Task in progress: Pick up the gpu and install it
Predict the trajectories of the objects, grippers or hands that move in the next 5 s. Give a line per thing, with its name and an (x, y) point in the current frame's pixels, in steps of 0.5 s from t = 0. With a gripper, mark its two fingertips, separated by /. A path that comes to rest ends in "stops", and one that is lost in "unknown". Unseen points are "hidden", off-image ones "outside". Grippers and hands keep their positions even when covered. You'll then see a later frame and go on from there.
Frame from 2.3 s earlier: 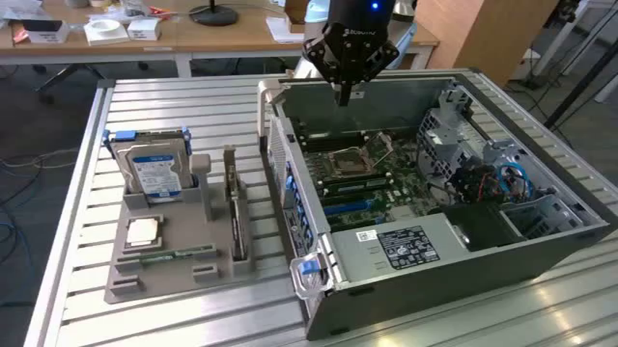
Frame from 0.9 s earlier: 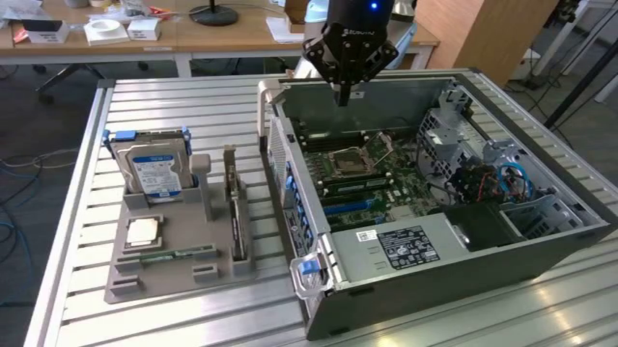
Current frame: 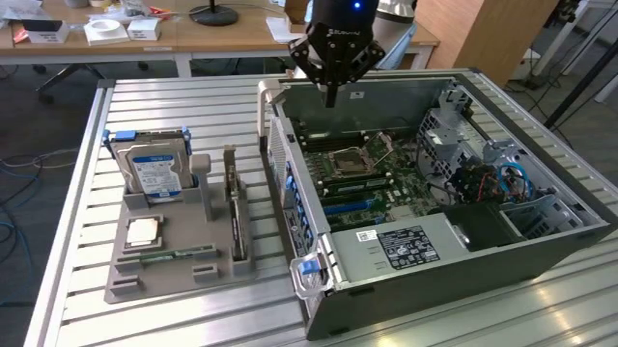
gripper: (326, 103)/(326, 103) (316, 104)/(315, 104) (305, 105)/(305, 105) (293, 106)/(293, 106) (282, 107)/(282, 107) (269, 108)/(269, 108) (256, 110)/(256, 110) (245, 111)/(245, 111) (234, 112)/(234, 112) (226, 113)/(225, 113) (225, 113)/(225, 113)

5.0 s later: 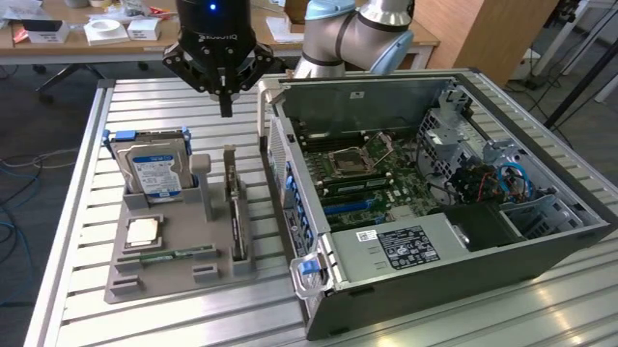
gripper: (225, 113)/(225, 113) (226, 115)/(225, 115) (225, 120)/(225, 120) (224, 126)/(224, 126) (224, 130)/(223, 130) (223, 134)/(223, 134) (222, 138)/(222, 138) (222, 139)/(222, 139) (222, 139)/(222, 139) (222, 139)/(222, 139) (232, 138)/(212, 139)

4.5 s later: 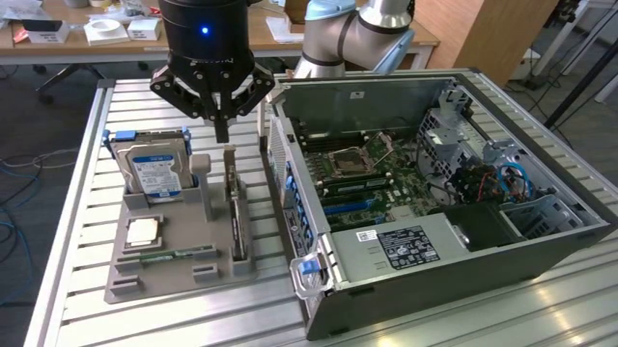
gripper: (222, 139)/(222, 139) (232, 138)/(212, 139) (235, 137)/(209, 139) (235, 141)/(209, 143) (235, 147)/(210, 148) (236, 152)/(211, 153) (236, 157)/(211, 158) (236, 162)/(212, 163) (237, 166)/(213, 168) (237, 171)/(213, 172) (237, 175)/(214, 177)

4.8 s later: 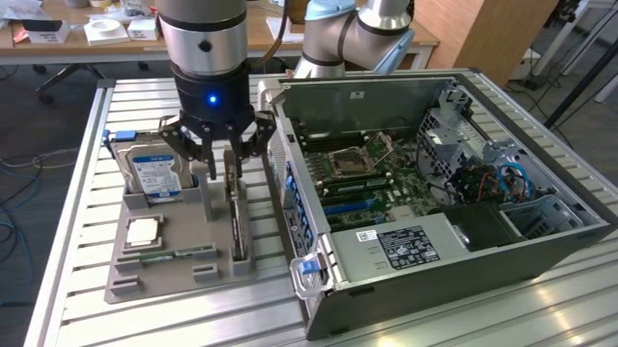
gripper: (237, 173)/(214, 175) (237, 178)/(214, 179) (238, 182)/(215, 184) (238, 186)/(216, 188) (238, 189)/(216, 191) (238, 192)/(217, 194) (238, 193)/(217, 195) (242, 197)/(220, 199) stops

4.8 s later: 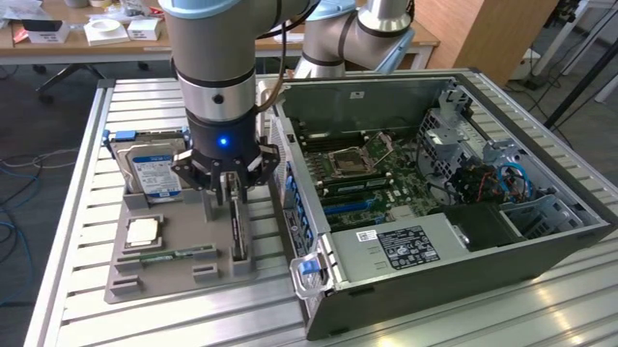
gripper: (242, 199)/(221, 201) (243, 201)/(221, 203) (243, 203)/(221, 205) (243, 205)/(222, 207) (243, 207)/(222, 209) (243, 207)/(222, 209) (243, 208)/(222, 210) stops

